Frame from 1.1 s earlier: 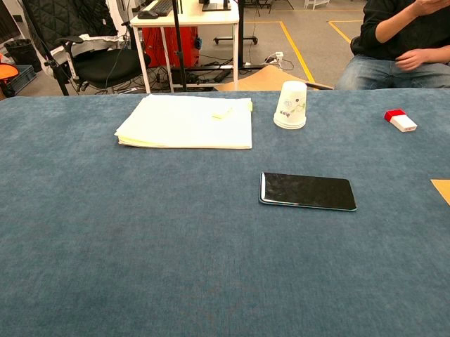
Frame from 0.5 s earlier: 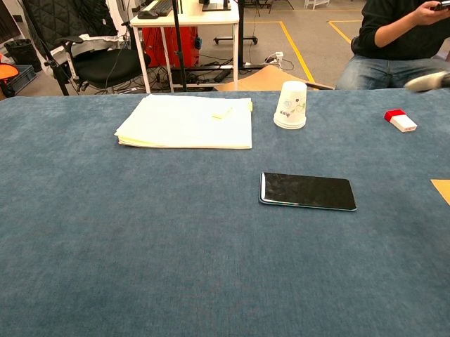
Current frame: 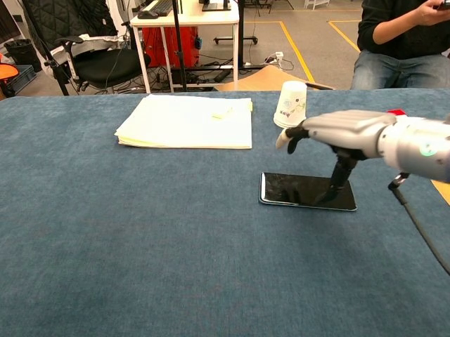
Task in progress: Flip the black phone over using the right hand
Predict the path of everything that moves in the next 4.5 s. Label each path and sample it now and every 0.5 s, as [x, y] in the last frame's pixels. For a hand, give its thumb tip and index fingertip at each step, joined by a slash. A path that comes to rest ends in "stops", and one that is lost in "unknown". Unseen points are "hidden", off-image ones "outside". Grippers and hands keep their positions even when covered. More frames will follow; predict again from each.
black phone with light blue back: [307, 192] [307, 192] [307, 192] [304, 190] [288, 180] [263, 143] [261, 142] [259, 165] [282, 188] [280, 209]
right robot hand: [316, 203]/[277, 147] [292, 212]/[266, 168] [298, 210]/[272, 166] [298, 211]/[276, 171] [281, 198]/[264, 157] [255, 155]/[250, 110] [256, 135]/[265, 115] [257, 154]/[269, 142] [292, 168]/[301, 147] [311, 134]/[302, 87]
human hand on the left: [442, 1]/[449, 13] [435, 1]/[448, 6] [425, 3]/[442, 8] [421, 13]/[437, 25] outside [436, 0]/[449, 1] [431, 0]/[447, 4] stops

